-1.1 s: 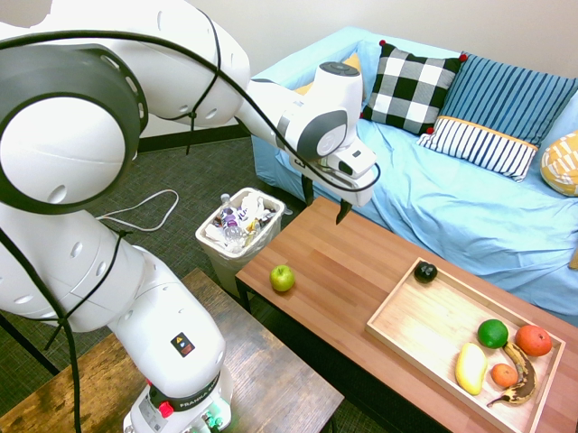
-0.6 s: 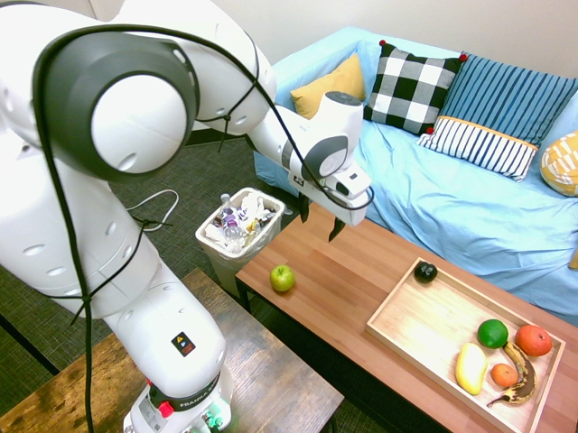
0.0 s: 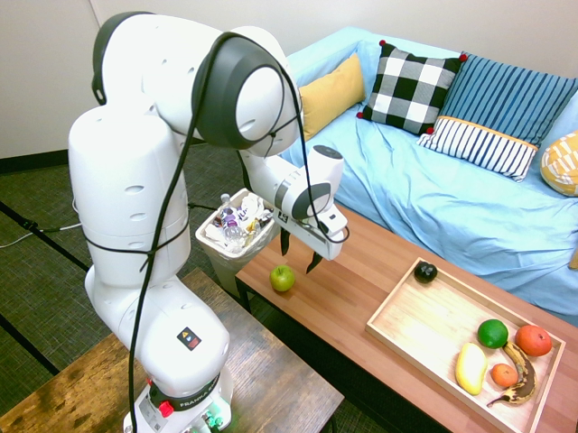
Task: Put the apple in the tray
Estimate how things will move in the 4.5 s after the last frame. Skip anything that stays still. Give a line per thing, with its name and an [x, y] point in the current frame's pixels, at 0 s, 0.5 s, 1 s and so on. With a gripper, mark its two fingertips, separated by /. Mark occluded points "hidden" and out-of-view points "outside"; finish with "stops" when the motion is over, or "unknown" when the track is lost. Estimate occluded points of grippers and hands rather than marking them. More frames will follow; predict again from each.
green apple: [282, 278] [282, 278] [282, 278] [283, 277] [303, 271] [361, 261] [409, 279] [443, 298] [440, 308] [439, 309]
gripper: [308, 270]/[287, 254] [297, 279]/[277, 263] [292, 284]/[272, 269] [291, 288]/[271, 272] [306, 278]/[289, 265] [366, 270]/[349, 253] [424, 293]/[407, 274] [448, 311]/[431, 291] [446, 320]/[429, 300] [443, 321]/[427, 302]

